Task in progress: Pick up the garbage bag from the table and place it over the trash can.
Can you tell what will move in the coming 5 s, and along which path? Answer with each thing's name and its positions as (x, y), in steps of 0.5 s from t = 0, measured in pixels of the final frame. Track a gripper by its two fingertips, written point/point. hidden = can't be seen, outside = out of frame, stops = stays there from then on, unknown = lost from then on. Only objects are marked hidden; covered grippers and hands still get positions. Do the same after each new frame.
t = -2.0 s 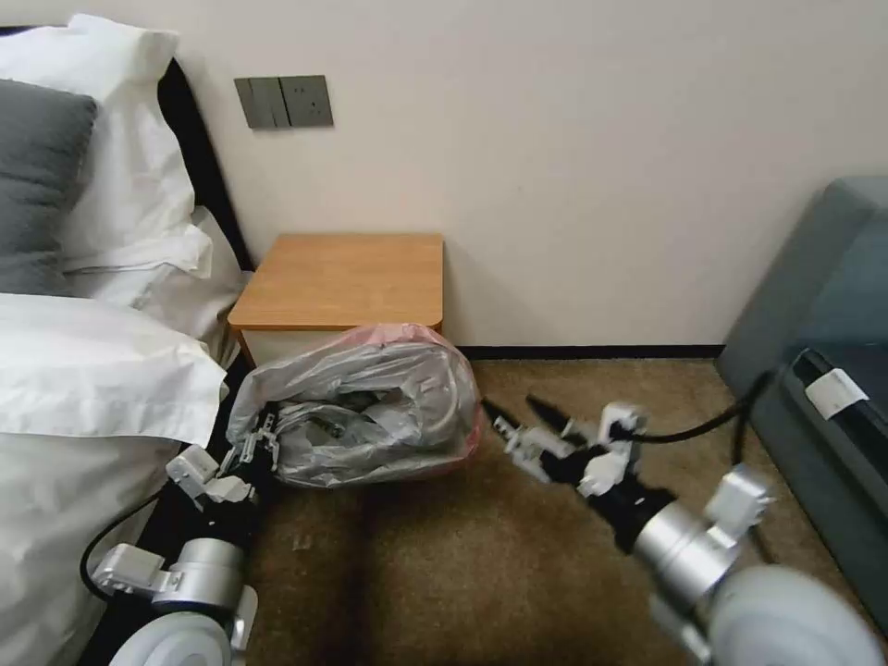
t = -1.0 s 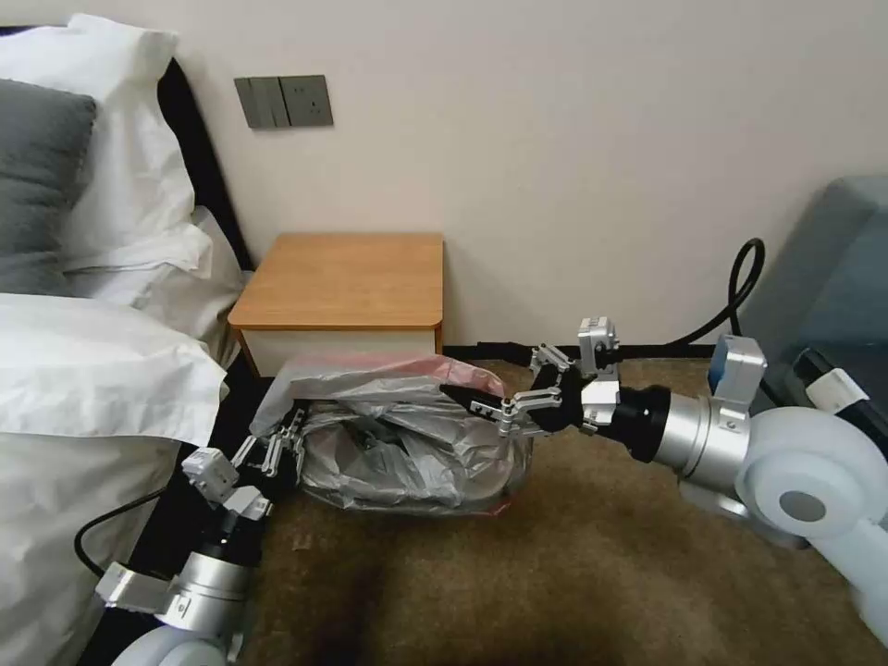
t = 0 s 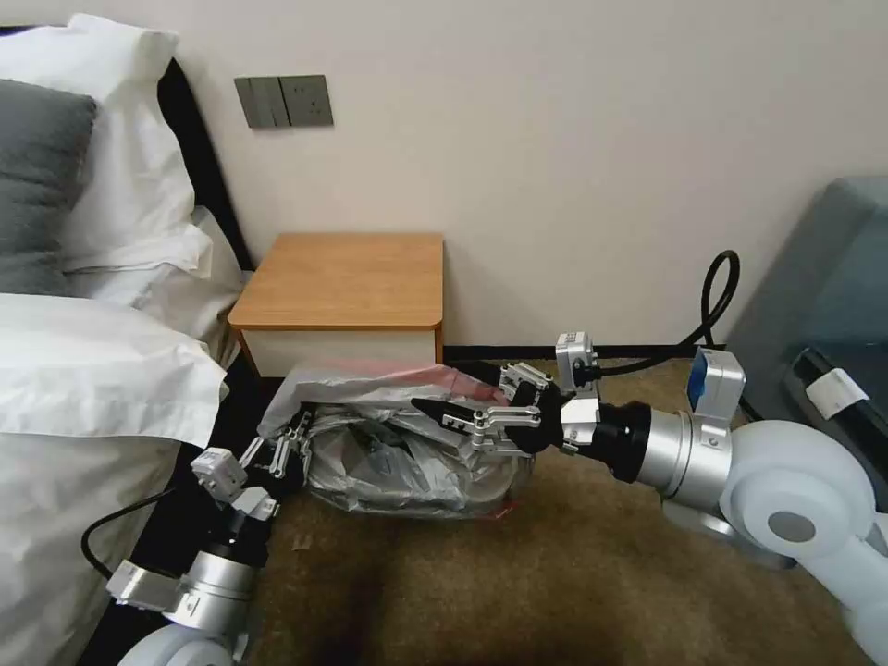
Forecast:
gray garbage bag: (398, 438) (400, 438) (402, 438) (419, 441) (436, 444) (434, 447) (430, 444) (430, 440) (416, 432) (409, 423) (377, 432)
beige trash can: (412, 450) (413, 450) (415, 450) (427, 456) (440, 463) (437, 458) (430, 451) (427, 445) (416, 437) (409, 432) (380, 437)
robot's left gripper: (306, 387)/(311, 387) (307, 384)/(312, 384) (309, 383)/(315, 383) (318, 386)/(324, 386) (336, 392)/(342, 394) (328, 389)/(333, 390) (315, 386)/(319, 385) (309, 386)/(311, 384) (312, 388)/(315, 386) (308, 394)/(311, 392) (284, 405)/(289, 403)
robot's right gripper: (454, 365)/(422, 401) (454, 367)/(425, 399) (442, 374)/(434, 382) (448, 362)/(447, 362) (467, 333)/(467, 333) (459, 358)/(459, 358) (456, 359)/(456, 359) (458, 356)/(458, 356) (457, 346)/(452, 351) (504, 330)/(481, 345) (538, 290)/(491, 335)

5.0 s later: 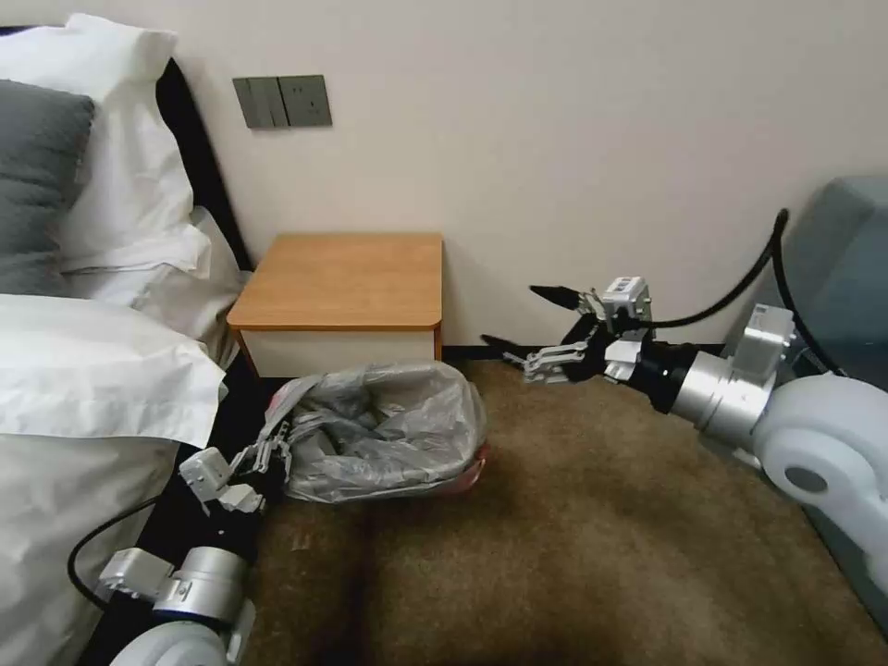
gray garbage bag: (377, 432) (383, 435) (388, 438) (394, 435) (400, 432) (400, 437) (399, 444) (405, 455) (423, 473) (442, 491) (452, 501)
beige trash can: (380, 437) (386, 440) (391, 443) (397, 440) (403, 438) (403, 442) (402, 449) (408, 460) (425, 481) (442, 501) (452, 513)
robot's left gripper: (284, 405)/(289, 403) (298, 411)/(304, 409) (298, 407)/(304, 405) (307, 398)/(313, 397) (312, 393)/(318, 392) (315, 394)/(321, 393) (311, 399)/(317, 398) (320, 430)/(326, 428) (344, 460)/(349, 458) (365, 475)/(371, 474) (378, 471)/(383, 469)
robot's right gripper: (538, 290)/(491, 335) (401, 361)/(377, 414) (361, 428)/(359, 432) (361, 434)/(361, 435) (370, 429)/(370, 429) (377, 423)/(377, 423) (375, 423)/(374, 424) (409, 391)/(408, 391) (547, 355)/(517, 371) (639, 376)/(563, 392) (649, 376)/(570, 389)

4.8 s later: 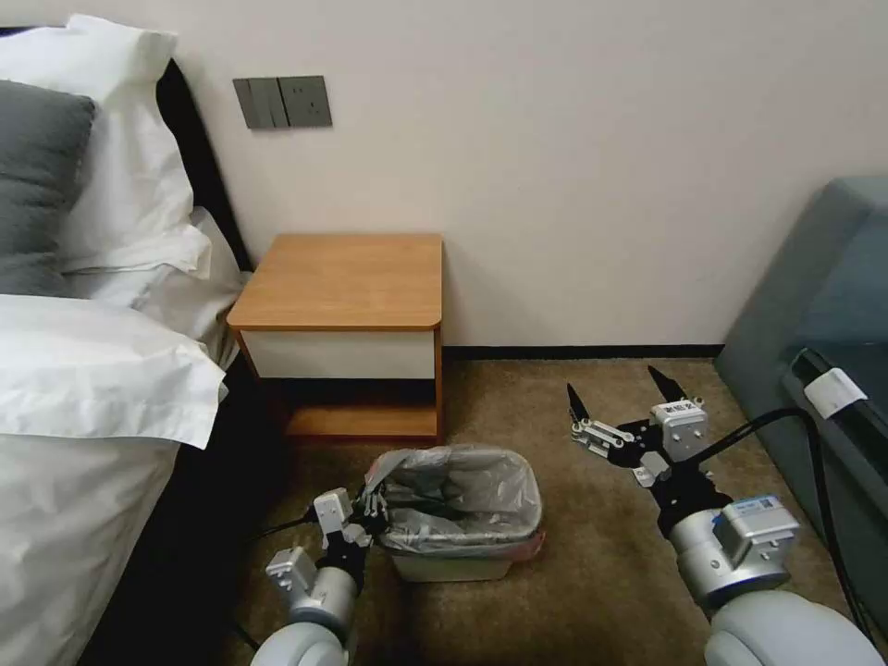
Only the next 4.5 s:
robot's left gripper: (377, 474)/(382, 472) (378, 471)/(383, 469) (376, 475)/(381, 473) (366, 479)/(390, 472) (348, 484)/(398, 474) (315, 458)/(368, 451) (198, 398)/(275, 396) (182, 473)/(267, 474) (163, 499)/(253, 497) (163, 498)/(254, 495)
robot's right gripper: (651, 371)/(571, 387) (651, 376)/(573, 388) (649, 374)/(572, 385) (650, 373)/(573, 384) (646, 372)/(570, 382) (646, 377)/(569, 385) (670, 398)/(590, 402) (686, 446)/(602, 449) (700, 482)/(616, 483) (701, 481)/(616, 482)

